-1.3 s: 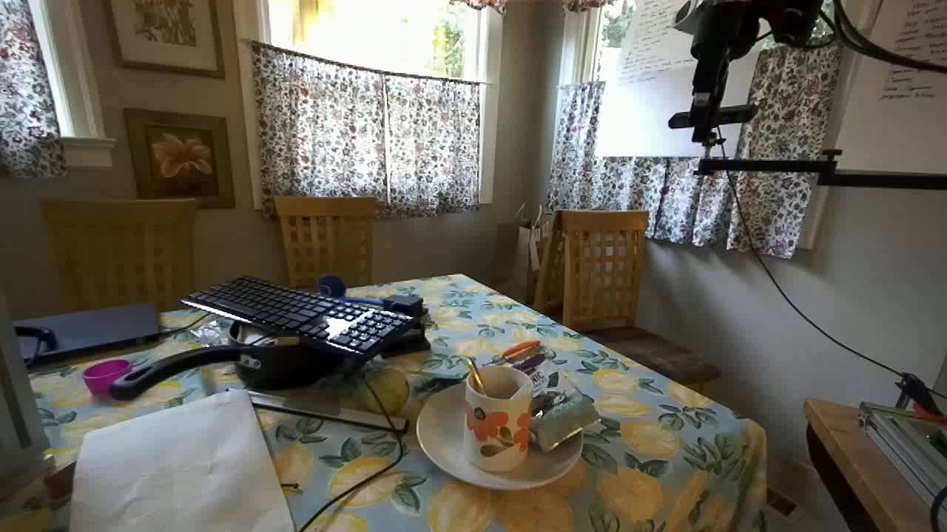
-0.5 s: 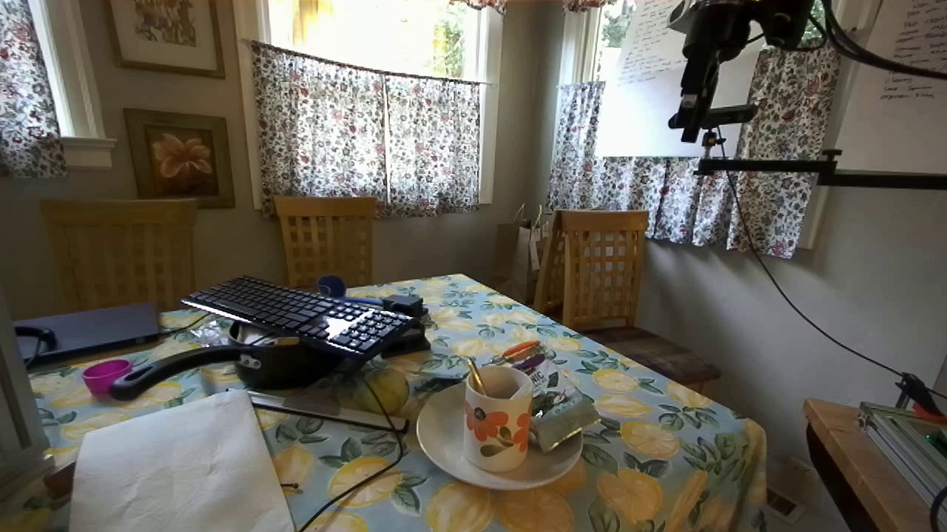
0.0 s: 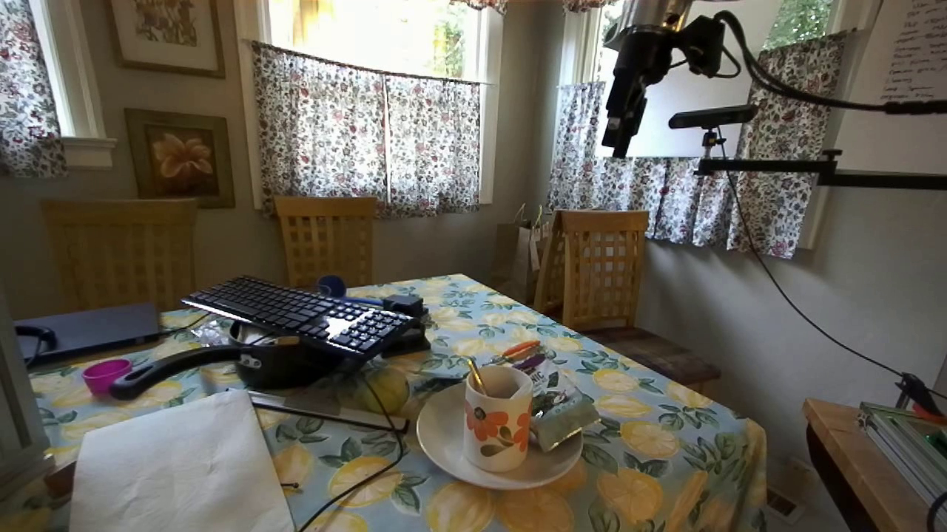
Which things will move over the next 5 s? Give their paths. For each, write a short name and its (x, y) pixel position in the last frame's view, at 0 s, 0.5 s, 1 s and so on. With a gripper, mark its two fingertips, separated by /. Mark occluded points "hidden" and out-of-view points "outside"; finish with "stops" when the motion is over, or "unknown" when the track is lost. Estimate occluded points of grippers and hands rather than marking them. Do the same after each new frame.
gripper: (619, 158)/(608, 148) (613, 159)/(602, 150) (601, 166)/(601, 159) (575, 189)/(579, 187) (575, 197)/(579, 195) (524, 289)/(511, 301) (468, 322)/(437, 343) (467, 323)/(435, 346) (449, 338)/(417, 363) (426, 350)/(396, 378) (410, 358)/(382, 392)

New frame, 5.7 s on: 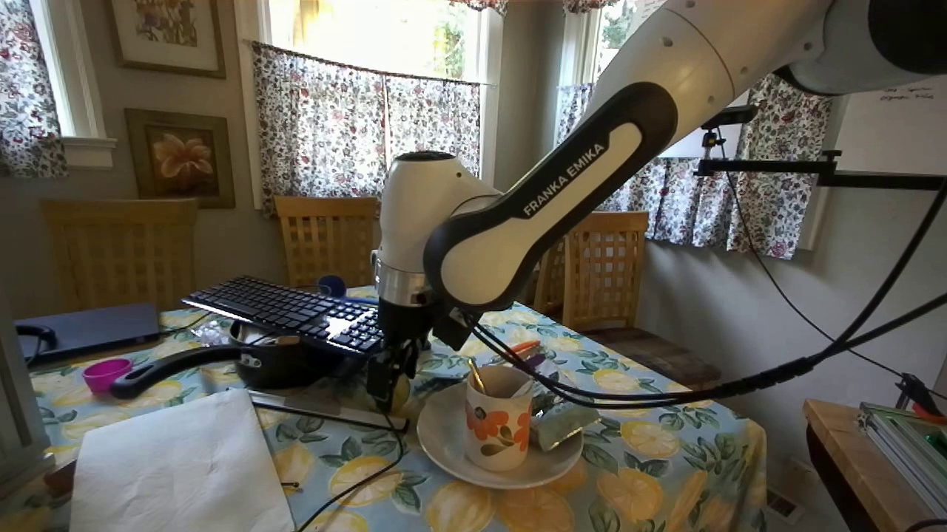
yellow-green ball: (386, 390) (384, 389) (410, 373) (449, 348) (479, 332) (483, 328) (481, 320) (470, 331) stops
gripper: (408, 374)/(385, 405) (400, 380)/(381, 405) (414, 373)/(398, 399) (470, 345)/(449, 365) (499, 328)/(471, 343) (501, 326)/(474, 342) (497, 312)/(478, 324) (482, 331)/(468, 343) (484, 322)/(464, 338) (468, 291)/(441, 304) (466, 291)/(437, 303)

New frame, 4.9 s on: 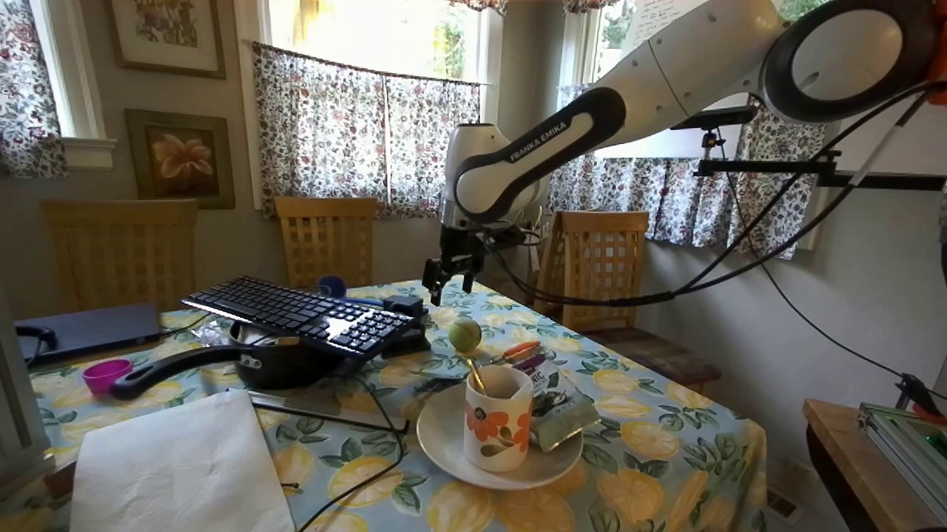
gripper: (466, 291)/(437, 303) (457, 290)/(426, 300) (442, 300)/(406, 305) (435, 317)/(396, 321) (426, 322)/(387, 326) (427, 320)/(388, 325) (425, 315)/(390, 316) (425, 315)/(390, 314) (426, 320)/(390, 319) (418, 326)/(382, 324) (423, 336)/(388, 336)

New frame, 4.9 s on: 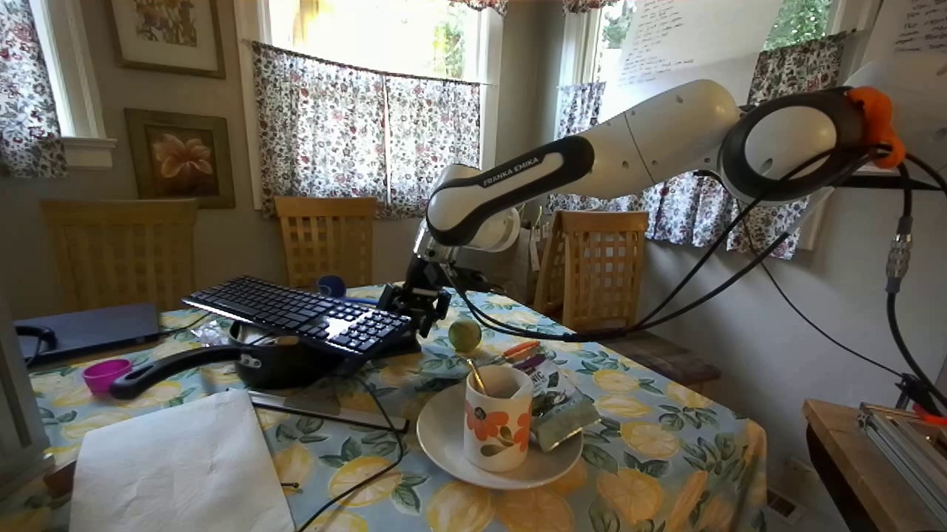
gripper: (423, 336)/(387, 335) (420, 336)/(386, 335) (407, 335)/(391, 334) (407, 331)/(406, 331) (416, 328)/(403, 329) (417, 317)/(392, 320) (419, 315)/(394, 317) (413, 323)/(387, 324) (415, 335)/(388, 337) stops

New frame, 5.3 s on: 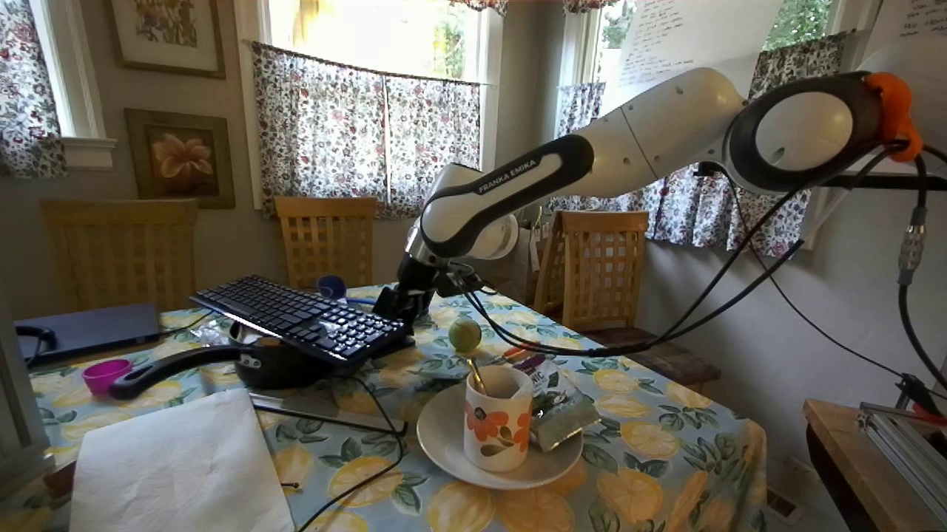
light blue measuring cup: (386, 341) (386, 341) (387, 341) (388, 340) (388, 340) (388, 340) (388, 340) (387, 339) (385, 337) (382, 328) (374, 291)
gripper: (407, 328)/(379, 336) (409, 329)/(380, 341) (412, 333)/(377, 343) (418, 327)/(381, 336) (418, 335)/(383, 347) (417, 331)/(383, 343) (416, 332)/(382, 345) (410, 333)/(378, 343) (402, 334)/(380, 341) (403, 330)/(382, 337) (407, 293)/(389, 298)

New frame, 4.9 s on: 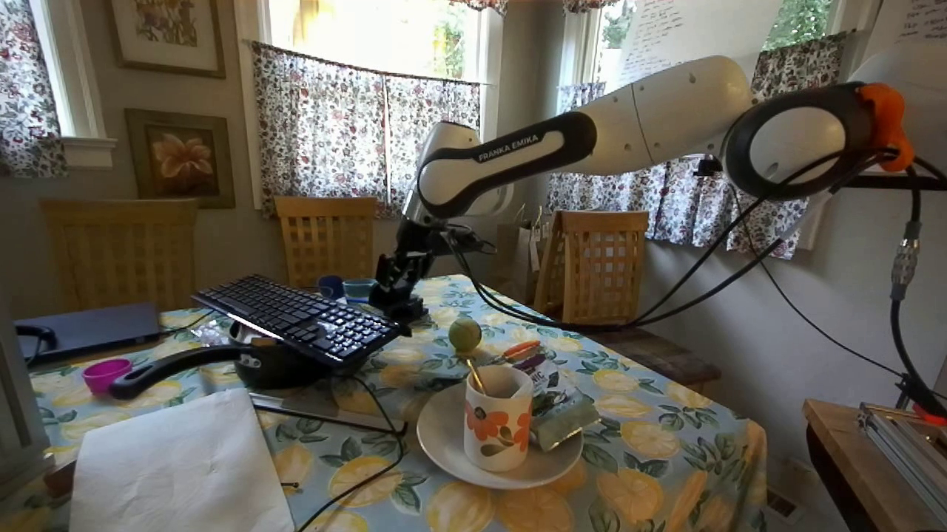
light blue measuring cup: (368, 291) (412, 287) (455, 283) (497, 279) (513, 278) (529, 276) (536, 272) (531, 280) (532, 288) (532, 295) (525, 291)
gripper: (405, 296)/(386, 300) (435, 287)/(422, 294) (476, 273)/(467, 284) (533, 265)/(527, 278) (565, 253)/(555, 269) (564, 258)/(559, 274) (567, 247)/(571, 260) (559, 256)/(564, 269) (546, 268)/(561, 278) (547, 265)/(564, 273) (539, 257)/(556, 265)

